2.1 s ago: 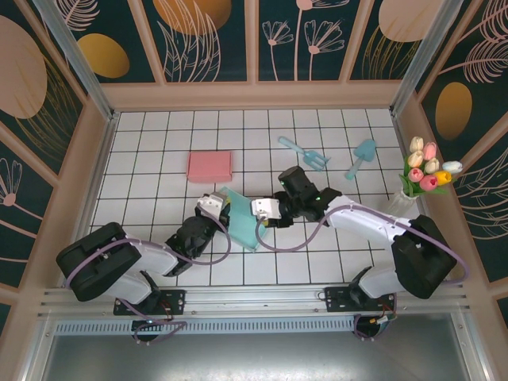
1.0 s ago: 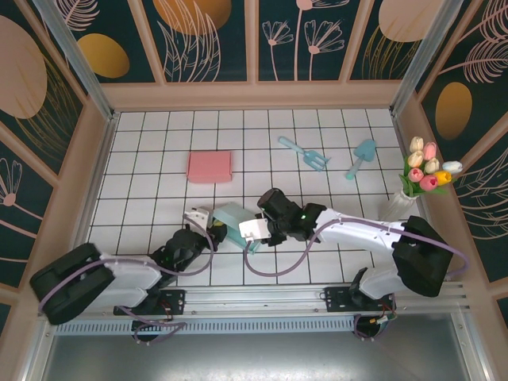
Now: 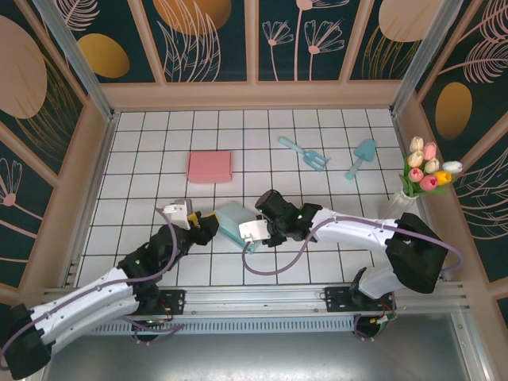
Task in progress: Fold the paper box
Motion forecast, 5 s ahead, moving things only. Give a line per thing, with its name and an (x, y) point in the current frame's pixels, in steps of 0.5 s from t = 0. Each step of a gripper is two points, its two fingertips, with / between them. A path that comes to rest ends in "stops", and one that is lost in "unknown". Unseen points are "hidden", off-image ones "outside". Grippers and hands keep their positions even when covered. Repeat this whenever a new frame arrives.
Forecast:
robot's left gripper: (201, 213)/(215, 214) (201, 204)/(221, 205) (204, 217)/(222, 219) (205, 220)/(222, 222) (206, 222)/(223, 223) (205, 223)/(222, 224) (202, 221)/(219, 221) (193, 221)/(212, 219) (207, 222)/(224, 218) (208, 226)/(225, 211) (210, 232)/(228, 217)
robot's right gripper: (262, 235)/(260, 224) (263, 235)/(260, 225) (264, 237)/(260, 223) (263, 232)/(264, 211) (248, 218)/(266, 215) (252, 230)/(269, 234) (256, 223)/(274, 226) (261, 215)/(278, 214) (260, 214)/(276, 213) (262, 218)/(279, 217) (263, 219)/(279, 218)

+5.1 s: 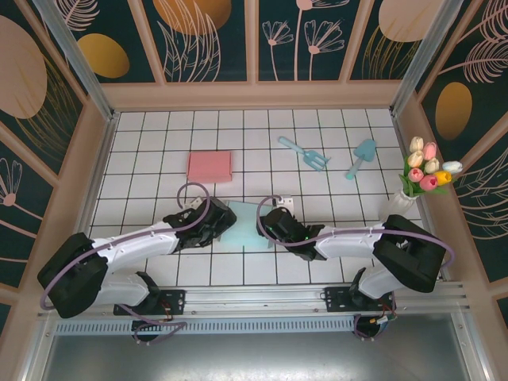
robot's right gripper: (263, 219)/(279, 218) (262, 219)/(278, 218) (261, 219)/(277, 218) (261, 219)/(277, 218) (261, 220)/(277, 219) (261, 220)/(277, 219) (263, 222)/(280, 220) (263, 235)/(278, 234) (262, 241)/(274, 240) (261, 242)/(269, 240) (261, 243)/(269, 241)

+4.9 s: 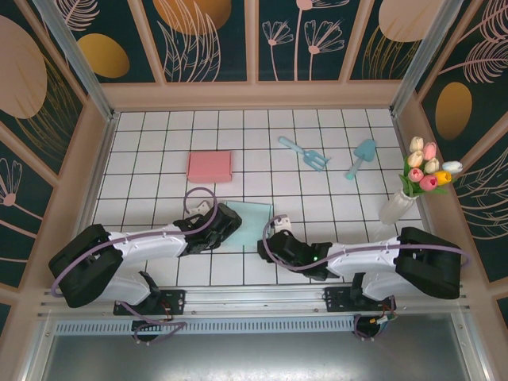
light blue paper box: (246, 224) (246, 224) (246, 221) (247, 218) (248, 217) (248, 217) (248, 217) (248, 217) (248, 217) (249, 215) (251, 214)
robot's left gripper: (220, 234)/(235, 220) (220, 233)/(235, 220) (221, 233)/(236, 219) (223, 230)/(237, 216) (223, 229)/(237, 215) (217, 225)/(233, 210) (216, 184)/(237, 182) (234, 187)/(249, 188) (235, 190)/(250, 191) (231, 197)/(246, 197) (226, 213)/(239, 210)
robot's right gripper: (261, 242)/(269, 241) (263, 241)/(270, 239) (266, 239)/(273, 236) (265, 235)/(272, 232) (260, 234)/(272, 229) (272, 230)/(285, 228) (282, 233)/(293, 231) (280, 242)/(291, 240) (274, 246)/(285, 244) (260, 240)/(271, 238) (262, 225)/(273, 223)

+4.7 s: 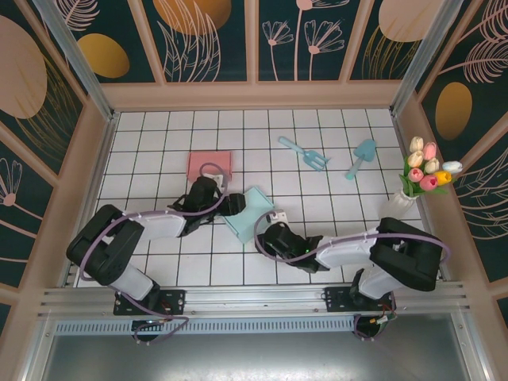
robot's left gripper: (229, 200)/(244, 200) (228, 216)/(240, 214) (228, 204)/(241, 202) (235, 200)/(247, 196) (237, 191)/(251, 189) (242, 188)/(255, 186) (245, 188)/(258, 185) (236, 193)/(249, 190) (232, 217)/(245, 214) (231, 221)/(245, 218) (234, 225)/(247, 223)
robot's right gripper: (259, 237)/(270, 235) (265, 221)/(276, 220) (275, 218)/(285, 217) (290, 215)/(290, 215) (277, 200)/(277, 201) (272, 198)/(272, 198) (274, 199)/(274, 199) (286, 214)/(286, 214) (277, 237)/(277, 237) (272, 240)/(272, 240) (271, 240)/(271, 240)

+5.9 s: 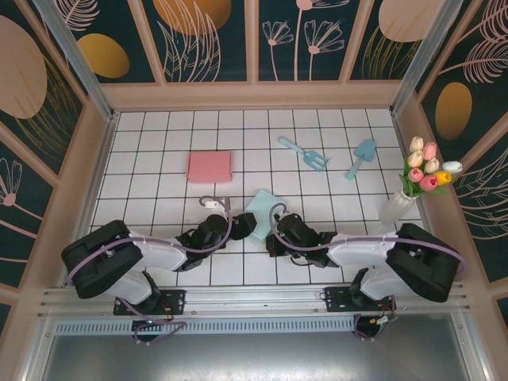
light blue paper box: (263, 215) (261, 214) (261, 214) (261, 214) (260, 213) (260, 213) (260, 213) (260, 213) (261, 212) (263, 207) (266, 193)
robot's left gripper: (238, 219)/(254, 216) (232, 204)/(250, 201) (250, 189)/(267, 187) (261, 190)/(275, 188) (258, 185)/(273, 182) (223, 197)/(238, 192) (214, 223)/(228, 213) (232, 227)/(245, 215) (240, 223)/(253, 211) (241, 213)/(256, 203) (243, 196)/(259, 185)
robot's right gripper: (268, 242)/(268, 242) (297, 214)/(298, 214) (294, 210)/(294, 210) (287, 204)/(287, 204) (288, 203)/(291, 204) (291, 185)/(304, 186) (278, 187)/(290, 186) (273, 194)/(284, 192) (272, 197)/(283, 196) (278, 203)/(288, 202) (283, 192)/(292, 193)

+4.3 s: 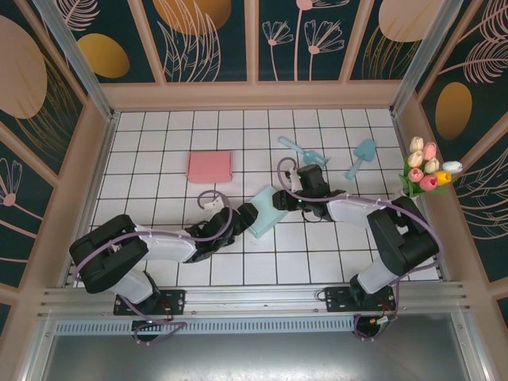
light blue paper box: (262, 212) (265, 198) (268, 183) (272, 172) stops
robot's left gripper: (240, 220)/(254, 209) (242, 202)/(258, 191) (244, 182)/(260, 172) (249, 162)/(266, 152) (247, 159)/(263, 149) (246, 162)/(262, 152) (243, 164)/(261, 153) (233, 158)/(255, 149) (197, 177)/(222, 176) (146, 203)/(170, 195) (141, 209)/(164, 198)
robot's right gripper: (274, 200)/(284, 198) (282, 200)/(291, 200) (282, 179)/(292, 180) (283, 177)/(293, 179) (283, 168)/(293, 170) (282, 168)/(292, 170) (285, 166)/(295, 169) (289, 166)/(301, 168) (275, 177)/(301, 176) (292, 166)/(320, 167) (335, 150)/(366, 155)

